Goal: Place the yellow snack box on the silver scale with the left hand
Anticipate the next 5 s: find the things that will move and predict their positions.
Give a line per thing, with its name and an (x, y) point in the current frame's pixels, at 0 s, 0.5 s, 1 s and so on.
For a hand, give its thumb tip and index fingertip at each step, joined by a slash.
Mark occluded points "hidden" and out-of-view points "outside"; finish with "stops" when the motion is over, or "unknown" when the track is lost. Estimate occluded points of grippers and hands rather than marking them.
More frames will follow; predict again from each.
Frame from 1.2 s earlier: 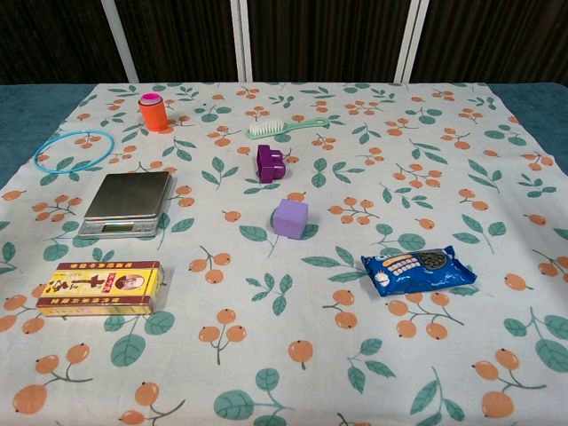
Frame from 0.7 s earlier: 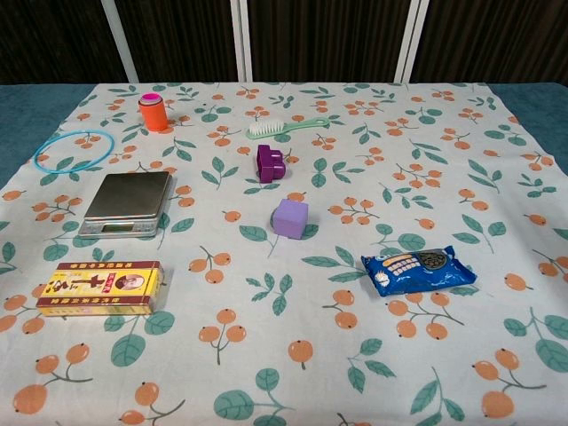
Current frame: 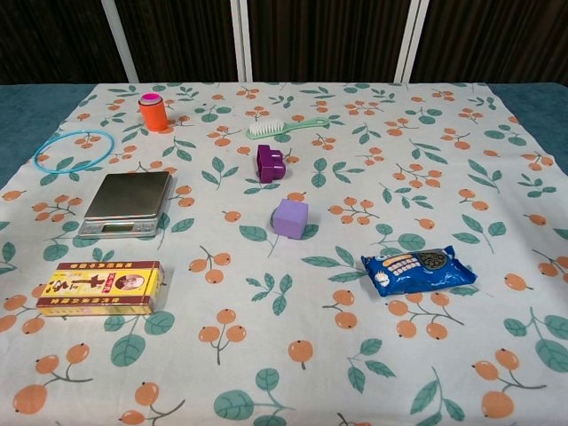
left robot hand with orange fingertips: outside outside (0, 209)/(12, 163) (0, 248)/(44, 209) (7, 255)/(67, 216) (21, 259)/(80, 221) (30, 262)/(87, 226) (31, 264)/(89, 227) (30, 264)/(89, 227) (28, 253)/(87, 193) (16, 255)/(82, 155)

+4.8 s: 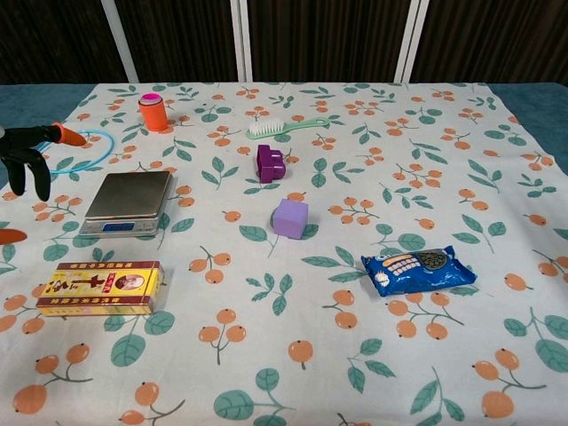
yellow snack box: (101, 288) (101, 288) (101, 288) (101, 288) (102, 285) (103, 252) (103, 188) (102, 168) (113, 179) (118, 186) (117, 191)
left robot hand with orange fingertips: (27, 236)/(86, 143) (0, 282)/(76, 174) (40, 316)/(110, 204) (64, 321)/(127, 215) (75, 312)/(134, 220) (81, 278)/(132, 189) (80, 214)/(127, 126) (78, 187)/(129, 114) (92, 195)/(139, 131) (94, 202)/(141, 137) (84, 190)/(131, 116)

